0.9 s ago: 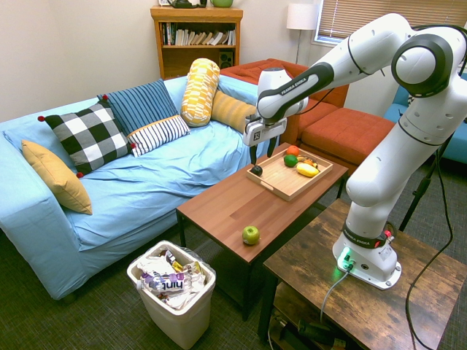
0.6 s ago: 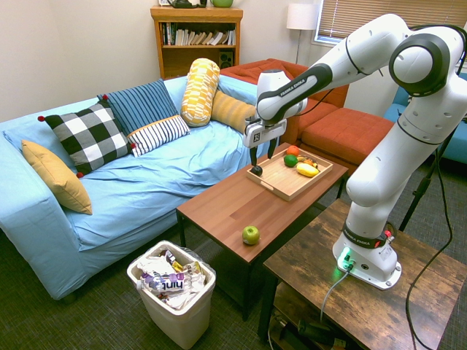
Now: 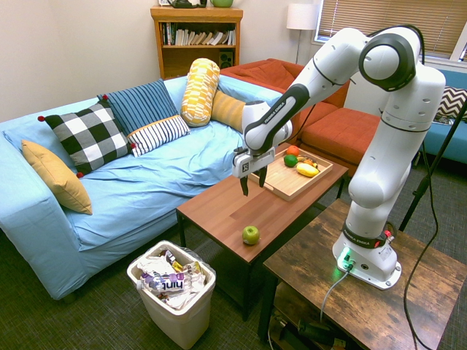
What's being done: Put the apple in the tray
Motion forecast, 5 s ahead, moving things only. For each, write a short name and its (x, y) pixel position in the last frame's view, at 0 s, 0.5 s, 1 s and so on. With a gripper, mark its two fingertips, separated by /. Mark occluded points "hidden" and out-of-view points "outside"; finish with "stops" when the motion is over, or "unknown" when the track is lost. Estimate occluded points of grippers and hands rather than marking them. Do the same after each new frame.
green apple: (251, 235) (251, 235) (251, 235) (251, 235) (251, 235) (249, 232) (245, 194) (269, 154) (280, 154) (282, 162) (284, 170)
robot gripper: (246, 195)/(261, 187) (246, 216)/(261, 207) (248, 231)/(263, 221) (244, 238)/(258, 227) (245, 242)/(259, 231) (244, 237)/(256, 228) (238, 198)/(251, 191) (262, 157)/(276, 152) (274, 156)/(287, 152) (276, 164)/(289, 160) (278, 171)/(291, 168)

